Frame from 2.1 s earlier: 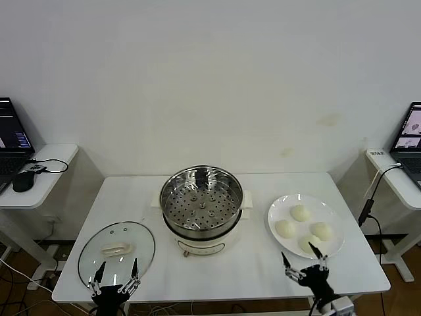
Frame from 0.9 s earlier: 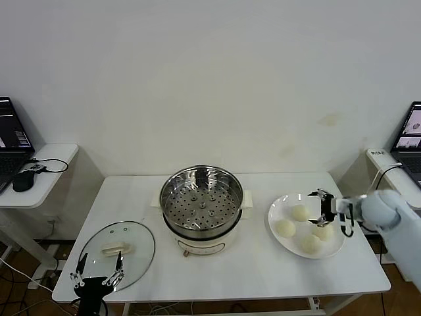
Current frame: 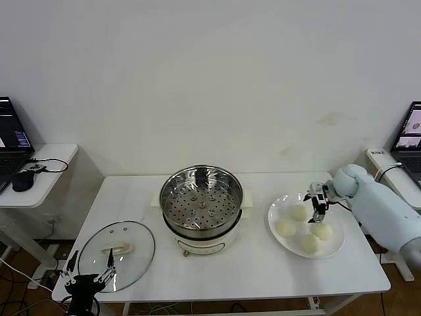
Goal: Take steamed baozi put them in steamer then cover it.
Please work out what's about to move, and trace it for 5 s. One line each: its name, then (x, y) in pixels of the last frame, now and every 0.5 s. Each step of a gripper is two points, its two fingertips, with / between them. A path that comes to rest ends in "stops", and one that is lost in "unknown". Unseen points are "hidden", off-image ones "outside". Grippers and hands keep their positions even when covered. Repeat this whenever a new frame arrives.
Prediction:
white baozi: (300, 213) (300, 213) (296, 196) (292, 179) (260, 171) (215, 171) (200, 181) (199, 186) stops
robot's left gripper: (76, 251)/(110, 248) (75, 250)/(109, 247) (76, 249)/(110, 246) (80, 246)/(114, 244) (77, 245)/(111, 243) (72, 244)/(106, 241) (68, 244)/(103, 241) (67, 244)/(102, 240) stops
robot's right gripper: (305, 203)/(308, 224) (301, 205)/(304, 222) (302, 206)/(305, 220) (298, 182)/(301, 196) (255, 151)/(261, 167) (207, 167)/(217, 181) (194, 178)/(208, 187) (193, 183)/(209, 190) (199, 164)/(218, 178) (251, 162)/(262, 184) (294, 193)/(302, 216)

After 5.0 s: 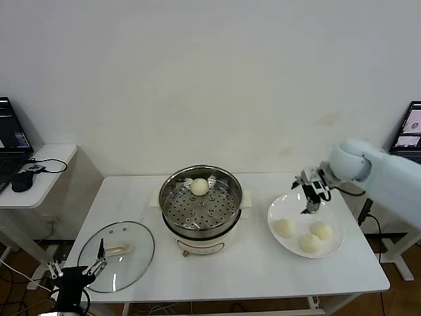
white baozi: (285, 228) (285, 228) (285, 228) (285, 225) (282, 213) (246, 197) (210, 181) (186, 194) (178, 198) stops
robot's left gripper: (65, 241)/(100, 239) (62, 244)/(98, 241) (60, 245)/(96, 242) (61, 246)/(96, 242) (60, 242)/(96, 238) (61, 239)/(97, 236) (55, 238)/(92, 235) (55, 237)/(92, 233) (56, 237)/(92, 233) (56, 236)/(93, 232) (59, 238)/(95, 235)
robot's right gripper: (294, 193)/(302, 216) (294, 215)/(301, 237) (284, 218)/(291, 240) (284, 221)/(289, 238) (288, 204)/(293, 221) (260, 169)/(265, 187) (209, 175)/(212, 194) (184, 188)/(185, 206) (179, 189)/(178, 208) (190, 180)/(193, 203) (242, 173)/(251, 197)

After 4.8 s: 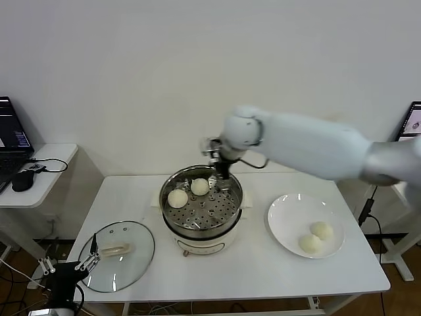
white baozi: (310, 244) (310, 244) (310, 244) (310, 244) (310, 244) (311, 242) (307, 222) (277, 184) (224, 180) (198, 207) (198, 216)
robot's left gripper: (56, 237)/(93, 234) (62, 240)/(99, 237) (62, 243)/(98, 240) (59, 245)/(95, 242) (60, 245)/(96, 242) (59, 245)/(96, 241) (59, 241)/(96, 238) (58, 239)/(95, 235) (51, 240)/(88, 236) stops
robot's right gripper: (213, 171)/(219, 194) (275, 185)/(284, 210) (309, 216)/(318, 240) (312, 230)/(321, 253) (311, 237)/(318, 255) (310, 237)/(315, 253) (310, 221)/(315, 237) (282, 174)/(287, 190) (221, 173)/(228, 189) (195, 203)/(206, 216) (195, 211)/(208, 223)

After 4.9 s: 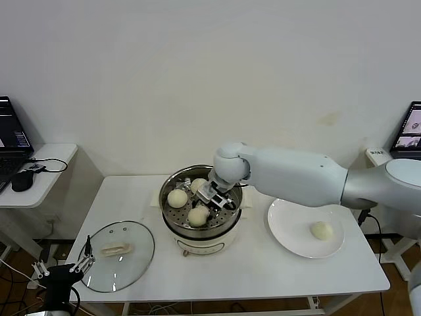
white baozi: (322, 230) (322, 230) (322, 230) (322, 230) (322, 230) (322, 230) (321, 229) (319, 221) (305, 200) (255, 169) (219, 184)
robot's left gripper: (49, 240)/(87, 235) (49, 239)/(87, 234) (51, 236)/(89, 232) (58, 236)/(95, 233) (55, 239)/(92, 236) (54, 242)/(91, 238) (55, 242)/(92, 239) (54, 242)/(91, 238) (56, 239)/(93, 235) (58, 240)/(94, 236) (53, 241)/(90, 237)
robot's right gripper: (194, 210)/(207, 223) (195, 195)/(213, 213) (236, 170)/(246, 194) (300, 189)/(306, 213) (323, 210)/(329, 233) (320, 219)/(325, 240) (322, 222)/(326, 241) (322, 222)/(325, 237) (310, 194)/(313, 209) (259, 162)/(261, 179) (223, 177)/(223, 193)

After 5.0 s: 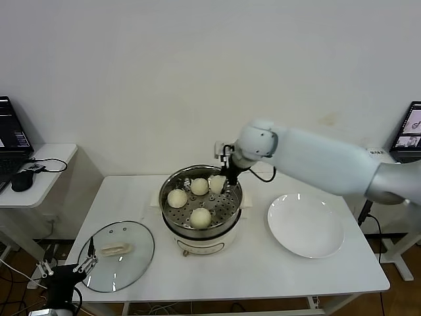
white baozi: (219, 184) (215, 194) stops
robot's left gripper: (53, 241)/(90, 237) (54, 241)/(90, 237) (54, 241)/(90, 236) (54, 241)/(90, 237) (60, 243)/(96, 239) (59, 238)/(93, 243) (87, 239)/(101, 254) (104, 239)/(112, 256) (107, 233)/(113, 250) (107, 226)/(113, 242) (108, 227)/(113, 238)
robot's right gripper: (223, 177)/(223, 193) (219, 187)/(218, 203) (220, 180)/(219, 203) (224, 166)/(218, 190) (240, 163)/(223, 184) (297, 189)/(272, 199) (338, 226)/(309, 229) (352, 244)/(322, 245) (353, 250)/(323, 252) (350, 253)/(321, 255) (348, 255)/(319, 257)

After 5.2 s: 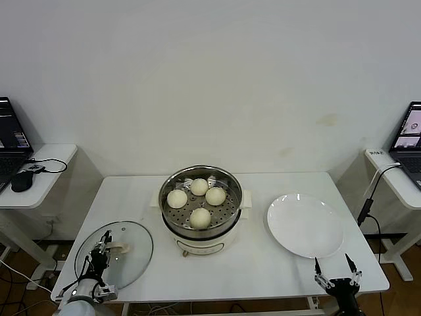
glass lid with cream handle: (114, 255) (105, 248) (93, 217) (134, 201) (171, 194) (190, 196) (200, 197) stops
robot's left gripper: (108, 229)/(111, 236) (98, 226)/(99, 227) (83, 194)/(84, 195) (123, 174)/(124, 176) (164, 167)/(164, 169) (187, 165)/(187, 167) (196, 170)/(196, 172) (196, 171)/(197, 173) (196, 170)/(197, 174) (190, 168)/(194, 185) (165, 188)/(186, 206)
robot's right gripper: (347, 256)/(318, 258) (343, 254)/(314, 257) (335, 254)/(306, 258) (327, 258)/(299, 262) (321, 260)/(293, 264) (316, 263)/(288, 268) (313, 264)/(286, 269) (310, 264)/(283, 270) (310, 264)/(283, 270) (309, 265)/(282, 271) (306, 264)/(279, 270)

